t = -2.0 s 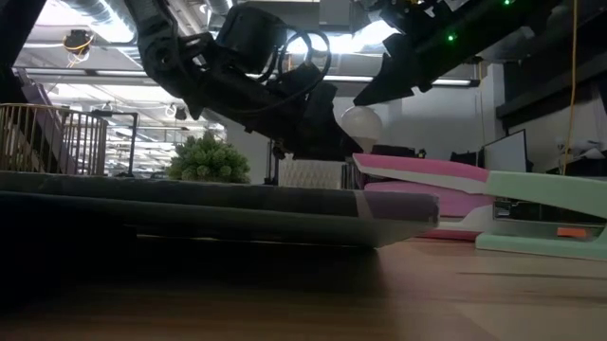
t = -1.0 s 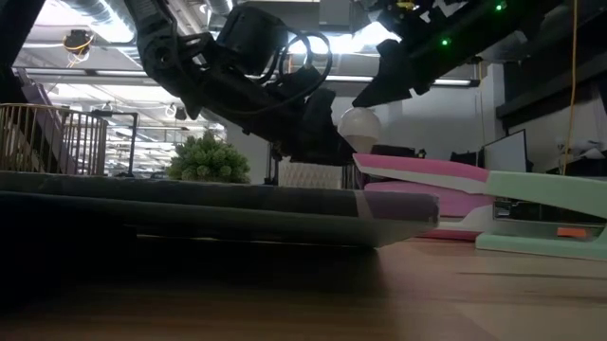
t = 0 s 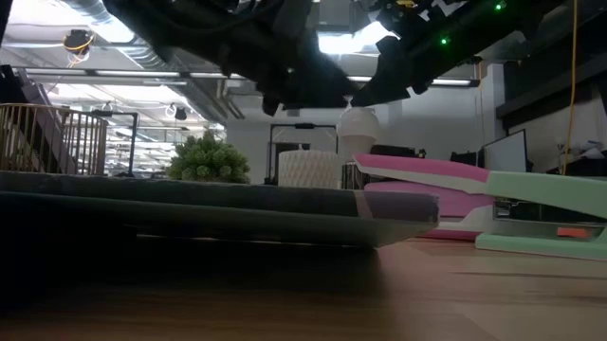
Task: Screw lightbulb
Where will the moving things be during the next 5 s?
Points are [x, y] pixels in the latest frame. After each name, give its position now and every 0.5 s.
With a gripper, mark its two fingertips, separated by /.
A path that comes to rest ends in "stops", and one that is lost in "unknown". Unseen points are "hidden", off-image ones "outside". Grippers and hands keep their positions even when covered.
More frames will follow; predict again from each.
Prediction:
robot's left gripper: [347, 103]/[357, 91] [355, 117]/[366, 107] [350, 120]/[362, 112] [347, 121]/[359, 112] [334, 131]/[347, 125] [334, 131]/[348, 125] [348, 114]/[360, 106] [343, 122]/[356, 114] [334, 125]/[348, 119] [326, 140]/[340, 136] [303, 184]/[318, 183]
robot's right gripper: [352, 95]/[353, 95] [351, 94]/[352, 94] [351, 94]/[353, 95] [351, 95]/[353, 95] [348, 93]/[350, 94] [347, 92]/[349, 92] [341, 89]/[342, 90] [340, 93]/[341, 93] stops

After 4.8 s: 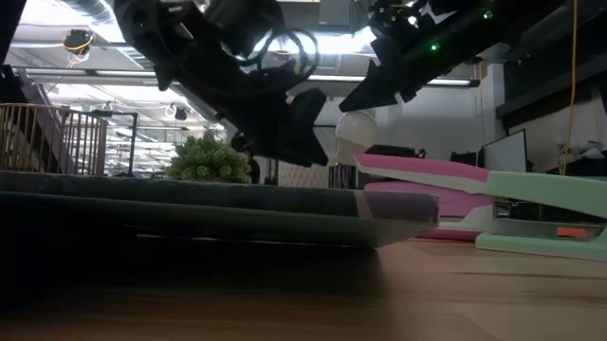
robot's left gripper: [310, 165]/[324, 163] [303, 197]/[318, 196] [325, 193]/[341, 190] [328, 191]/[344, 187] [330, 171]/[345, 168] [334, 143]/[348, 138] [360, 109]/[365, 106] [358, 115]/[358, 115] [349, 121]/[349, 121] [341, 125]/[341, 125] [337, 125]/[337, 125]

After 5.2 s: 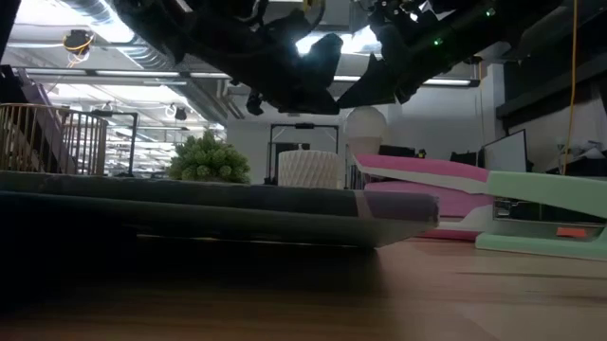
robot's left gripper: [339, 107]/[339, 107] [344, 118]/[344, 118] [349, 114]/[349, 114] [359, 123]/[359, 123] [352, 126]/[352, 126] [339, 136]/[339, 136] [343, 131]/[343, 131] [349, 129]/[349, 129] [349, 129]/[349, 129] [350, 126]/[350, 126] [356, 128]/[356, 128]

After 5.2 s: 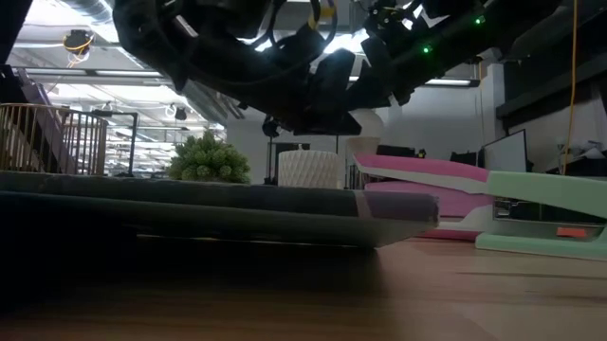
robot's left gripper: [358, 130]/[358, 130] [351, 132]/[351, 132] [344, 133]/[344, 133] [344, 134]/[344, 134] [340, 135]/[340, 135] [334, 135]/[334, 135] [352, 116]/[352, 116] [352, 125]/[352, 125] [350, 130]/[350, 130] [333, 134]/[333, 134] [342, 114]/[342, 114]

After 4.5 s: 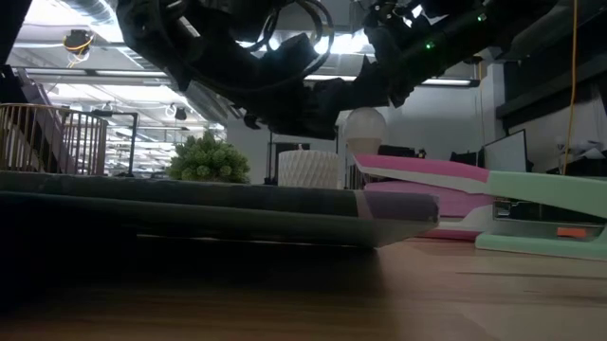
robot's left gripper: [333, 134]/[333, 134] [342, 114]/[342, 114] [362, 118]/[362, 118] [356, 126]/[356, 126] [340, 129]/[340, 129] [342, 127]/[342, 127] [355, 120]/[355, 120] [364, 129]/[364, 129] [351, 133]/[351, 133] [335, 129]/[335, 129] [340, 103]/[340, 103]
robot's right gripper: [334, 108]/[335, 109] [334, 108]/[335, 109] [334, 108]/[335, 109] [334, 108]/[335, 109] [334, 109]/[335, 110] [334, 108]/[335, 109] [334, 108]/[335, 109] [334, 108]/[335, 109] [334, 108]/[335, 109] [343, 128]/[344, 129] [338, 116]/[339, 117]

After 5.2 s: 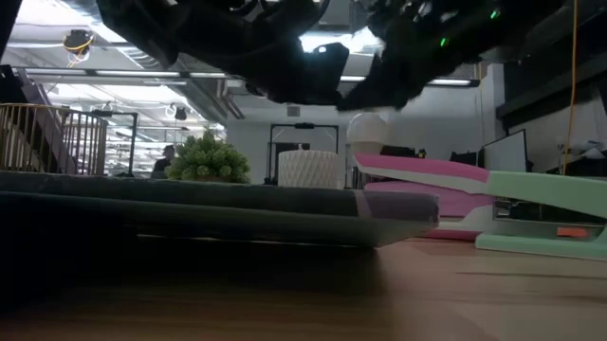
robot's left gripper: [340, 99]/[340, 99] [365, 46]/[365, 46] [315, 50]/[315, 50] [357, 109]/[357, 109] [357, 115]/[357, 115] [352, 121]/[352, 121] [349, 124]/[349, 124] [342, 128]/[342, 128] [337, 113]/[337, 113] [352, 111]/[352, 111] [343, 131]/[343, 131]
robot's right gripper: [337, 87]/[337, 89] outside [472, 11]/[472, 14] [448, 89]/[449, 91] [405, 111]/[406, 113] [386, 120]/[387, 122] [383, 119]/[384, 120] [381, 116]/[382, 118] [382, 101]/[383, 103] [386, 107]/[387, 109] [381, 115]/[382, 117]

